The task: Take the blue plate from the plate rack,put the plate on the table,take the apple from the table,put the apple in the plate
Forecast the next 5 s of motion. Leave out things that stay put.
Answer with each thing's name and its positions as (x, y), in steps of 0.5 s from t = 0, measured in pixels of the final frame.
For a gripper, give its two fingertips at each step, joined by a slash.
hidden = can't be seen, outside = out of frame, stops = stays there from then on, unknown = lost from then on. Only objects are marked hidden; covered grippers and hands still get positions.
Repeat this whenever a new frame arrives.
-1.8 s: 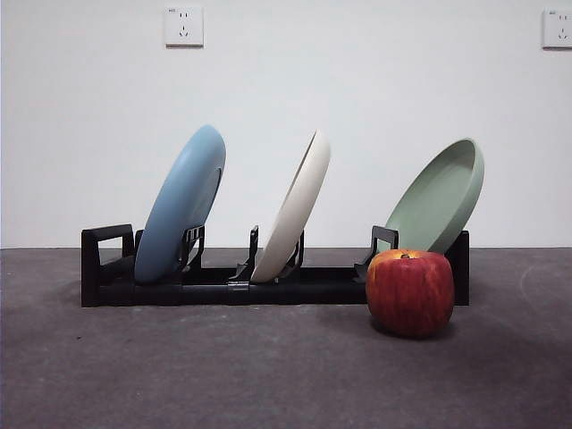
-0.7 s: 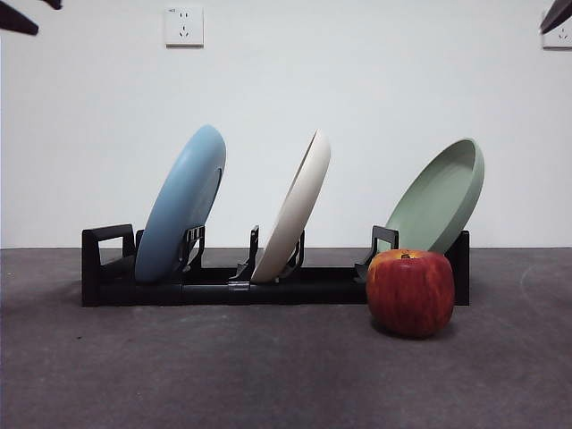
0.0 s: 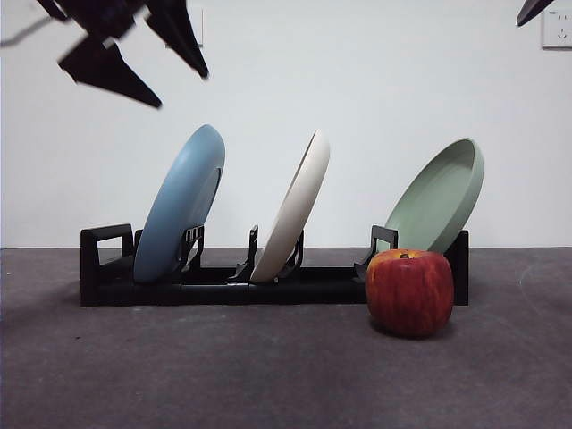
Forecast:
blue plate: (181, 205) (181, 203) (192, 130) (121, 32) (136, 198) (175, 326) (184, 350) stops
red apple: (410, 293) (410, 293) (410, 293) (410, 293) (410, 293) (410, 293) (410, 293) (410, 293) (375, 210) (318, 155) (218, 290)
left gripper: (161, 105)/(206, 77) (187, 150)/(220, 144) (198, 75)/(223, 79) outside (196, 206)/(212, 222) (232, 325)/(256, 346) (227, 87)/(300, 80) outside outside outside outside
right gripper: (519, 26)/(517, 21) (519, 26)/(517, 21) (519, 26)/(517, 21) (517, 22)/(514, 18) (517, 21)/(515, 17) (517, 21)/(515, 16) (505, 67)/(453, 11) (456, 186)/(373, 162) (404, 186)/(327, 164) (345, 185)/(273, 162) (268, 301)/(169, 315)

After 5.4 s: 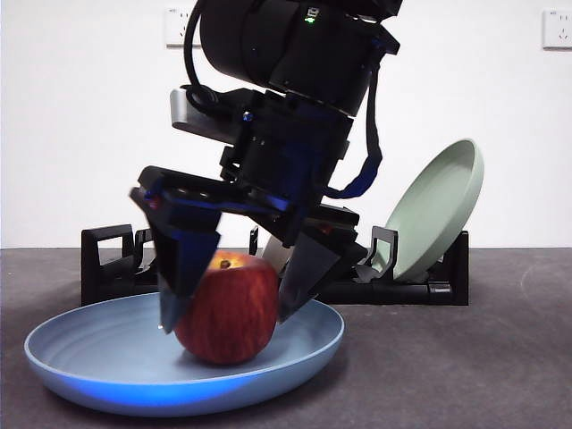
right gripper: (282, 321)/(167, 332) (268, 118)/(181, 88) outside (482, 51)/(475, 45) (526, 77)/(519, 70) (526, 77)/(519, 70) (526, 77)/(519, 70) (527, 77)/(520, 70) (527, 78)/(520, 71) outside outside

